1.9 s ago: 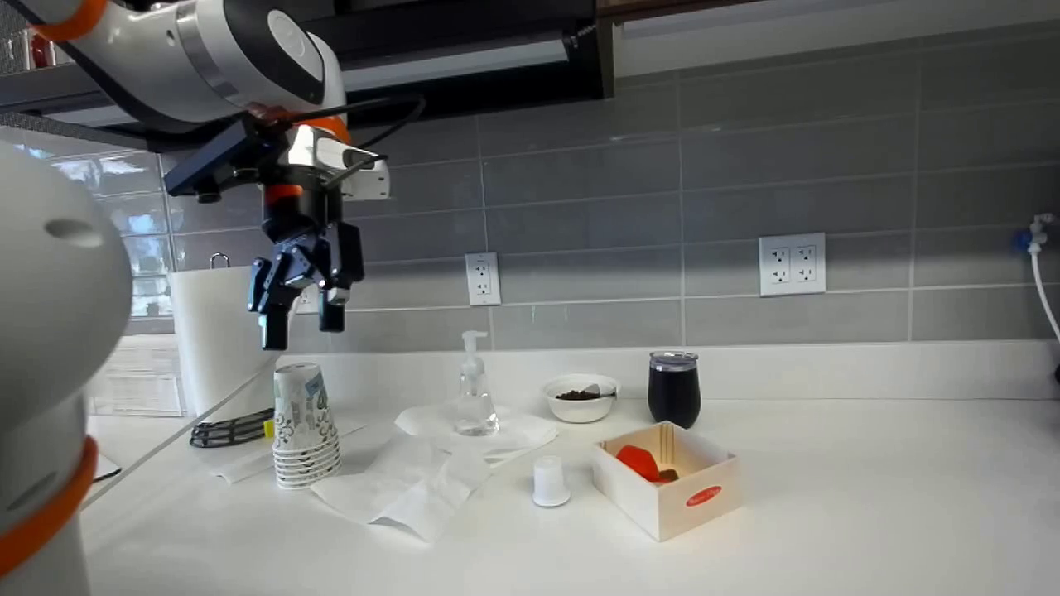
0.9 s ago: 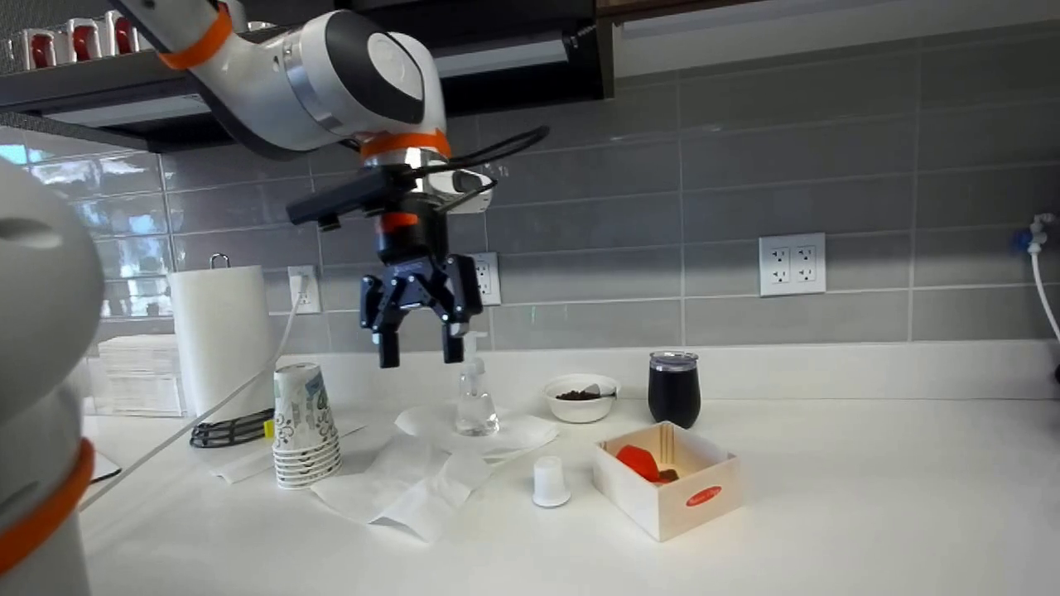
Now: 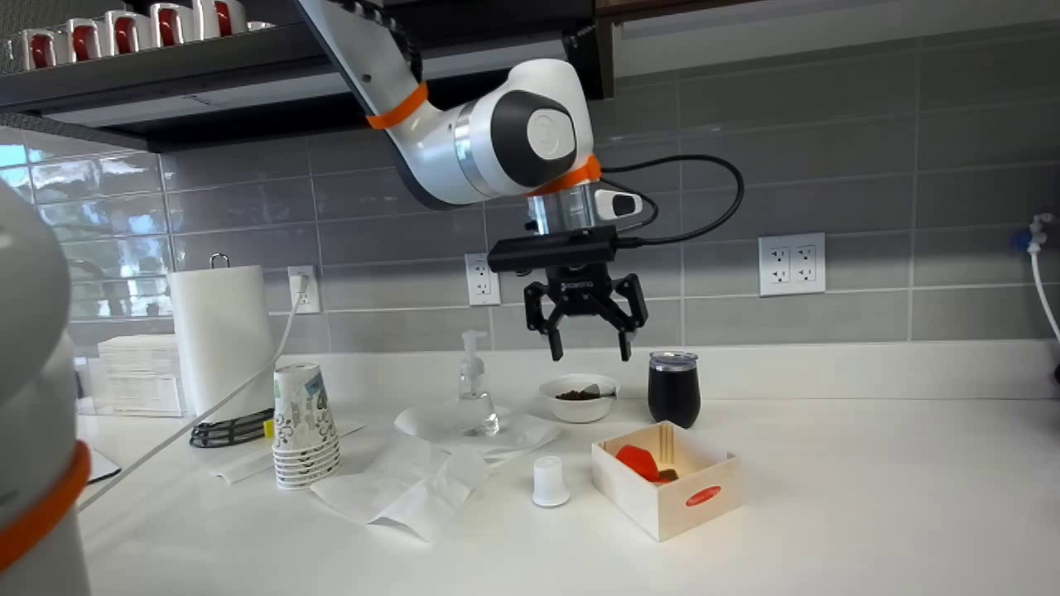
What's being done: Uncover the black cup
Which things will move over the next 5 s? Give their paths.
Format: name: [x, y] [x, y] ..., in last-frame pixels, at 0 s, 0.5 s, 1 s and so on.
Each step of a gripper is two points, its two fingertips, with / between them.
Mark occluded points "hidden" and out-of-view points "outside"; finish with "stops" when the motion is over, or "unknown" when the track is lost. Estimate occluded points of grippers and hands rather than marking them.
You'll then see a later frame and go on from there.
gripper: [625, 358]/[561, 358] [639, 359]/[583, 356] [675, 352]/[620, 348] [690, 352]/[637, 347] [696, 354]/[645, 347] [702, 371]/[652, 364] [708, 379]/[658, 371] [698, 336]/[650, 330] [695, 336]/[647, 331] [693, 340]/[646, 334] [696, 348]/[649, 338]

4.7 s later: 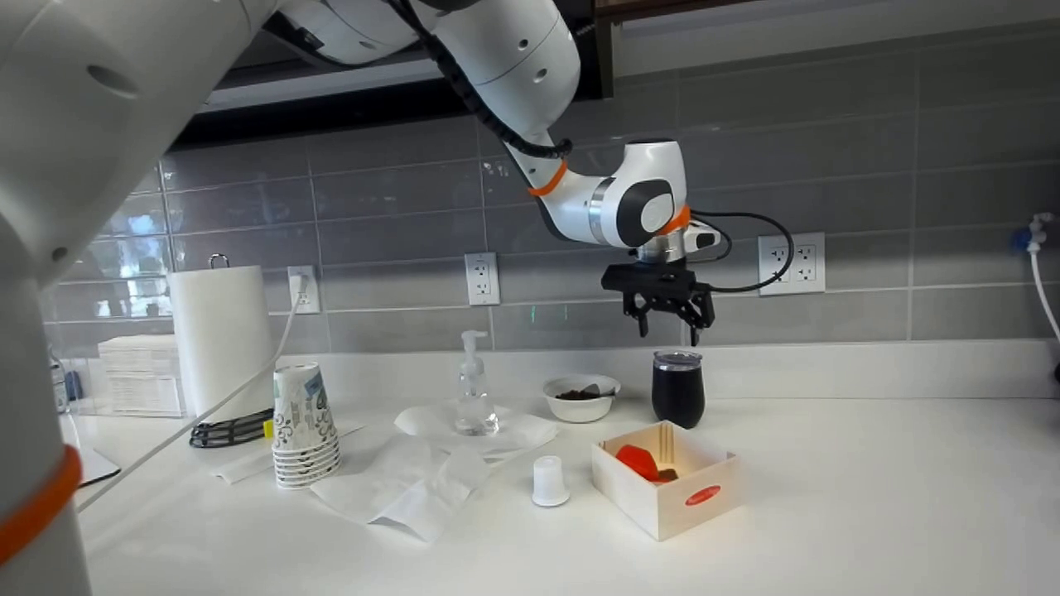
clear plastic lid: [677, 358] [677, 358] [677, 358] [677, 358] [677, 358] [677, 358] [678, 356] [678, 355] [679, 353] [688, 339] [720, 345]
gripper: [694, 343]/[647, 336] [697, 350]/[650, 339] [700, 345]/[654, 333] [699, 352]/[654, 340] [701, 358]/[656, 346] [702, 361]/[658, 349] [704, 363]/[660, 352] [703, 363]/[663, 353] [703, 357]/[663, 348] [713, 344]/[673, 335] [747, 349]/[707, 338]

